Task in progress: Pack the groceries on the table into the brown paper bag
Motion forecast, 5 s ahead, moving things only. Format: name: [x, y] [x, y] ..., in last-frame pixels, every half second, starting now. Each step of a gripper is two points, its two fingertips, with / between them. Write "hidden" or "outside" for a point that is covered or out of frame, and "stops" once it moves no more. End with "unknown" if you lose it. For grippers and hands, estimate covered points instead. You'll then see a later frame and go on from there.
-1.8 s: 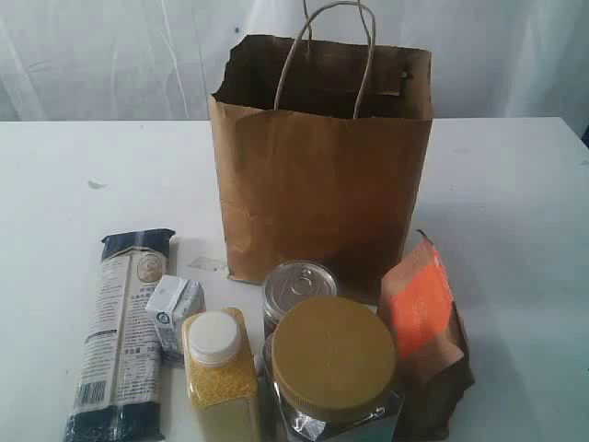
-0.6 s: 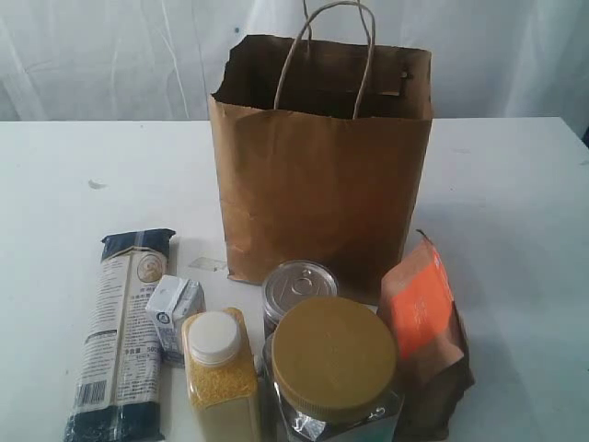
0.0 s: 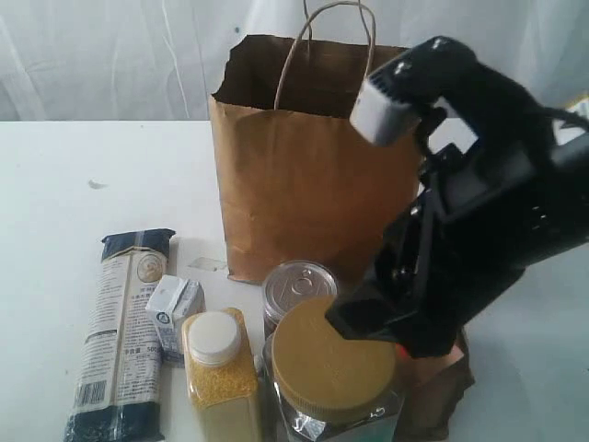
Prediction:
clear jar with gold lid: [335, 383] [335, 383] [335, 383] [335, 383] [335, 383] [336, 383] [339, 378] [358, 322] [390, 232] [436, 128] [481, 25]
robot's right gripper: [336, 322]/[384, 247] [305, 330]/[352, 254] [302, 330]/[378, 248] [278, 377]/[353, 285] [278, 392]/[348, 300] [289, 406]/[355, 313] [302, 413]/[363, 326] [304, 352]/[373, 263] [383, 217]/[477, 138] [521, 26]/outside outside

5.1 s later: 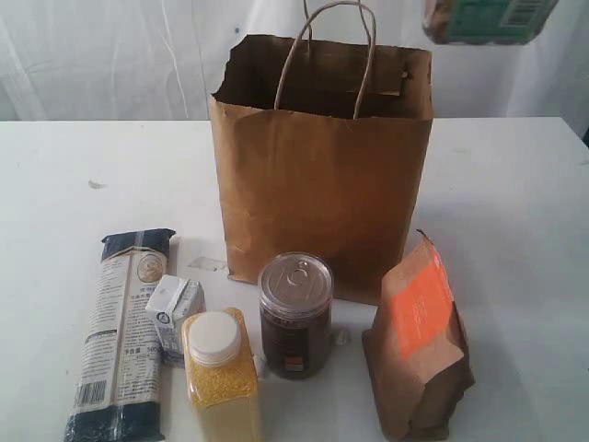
clear jar with gold lid: [491, 5] [393, 20] [364, 39] [363, 76] [365, 110] [356, 125] [354, 128] hidden hidden hidden hidden
brown paper bag with handles: [319, 166] [318, 166] [318, 166] [312, 165] [305, 162] [299, 159] [301, 159] [312, 159] stops
robot's right gripper: outside outside outside [305, 30]/outside [311, 78]/[398, 44] [302, 90]/[388, 59] [303, 91]/[388, 58] [296, 89]/[384, 57] [314, 31]/[415, 0] [340, 107]/[437, 67] [403, 215]/[456, 125]

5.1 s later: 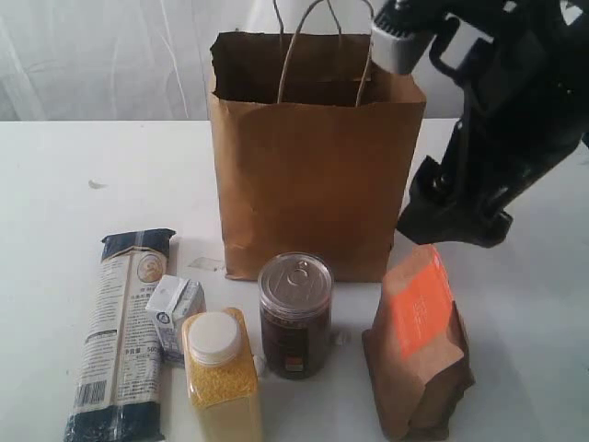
dark can with silver lid: [295, 316] [295, 316] [295, 316] [295, 316] [295, 316] [295, 316] [295, 316] [305, 304] [400, 210] [487, 82] [456, 16]
robot's right gripper: [408, 228]/[458, 140] [473, 246]/[529, 213] [424, 301]/[476, 258] [303, 324]/[362, 249] [253, 324]/[311, 257] [255, 318]/[316, 257] [262, 327]/[309, 283] [268, 307]/[324, 265] [371, 224]/[444, 175] [472, 62]/[561, 29] outside

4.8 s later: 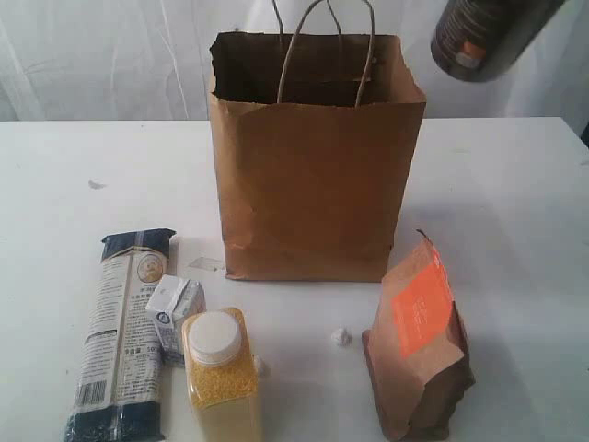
dark can with silver lid: [497, 14] [395, 18] [383, 44] [371, 70] [360, 91] [353, 93] [346, 94] stops
robot's right gripper: outside outside [336, 13]/outside [329, 63]/[387, 43] [321, 80]/[377, 60] [312, 64]/[373, 39] [321, 53]/[384, 26] [325, 78]/[384, 45] [356, 38]/outside [424, 50]/[498, 7] [495, 128]/[582, 92]

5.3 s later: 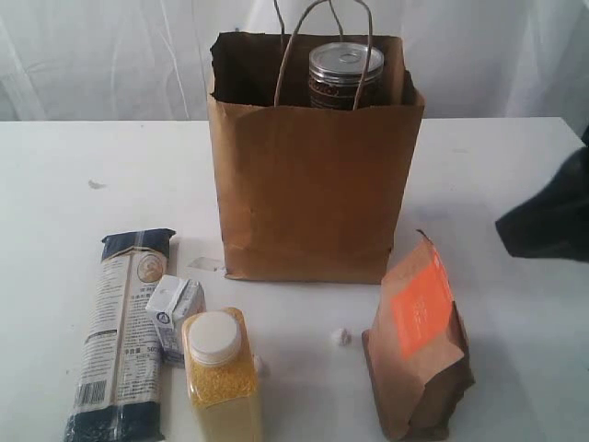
robot's right gripper: [502, 235]/[558, 209] outside outside outside outside outside outside stops

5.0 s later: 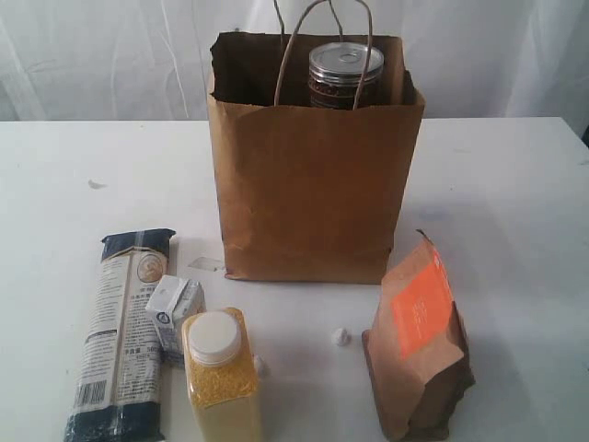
yellow grain bottle with white cap: [222, 379] [222, 379] [222, 379] [222, 379] [222, 379] [222, 379] [222, 379] [222, 379] [219, 380] [215, 376] [212, 363]
robot's left gripper: outside [11, 61]/[14, 61] outside outside outside outside [14, 231]/[90, 227] [149, 304]/[232, 292] [188, 341]/[272, 338] [190, 353]/[263, 357] [194, 349]/[259, 360]

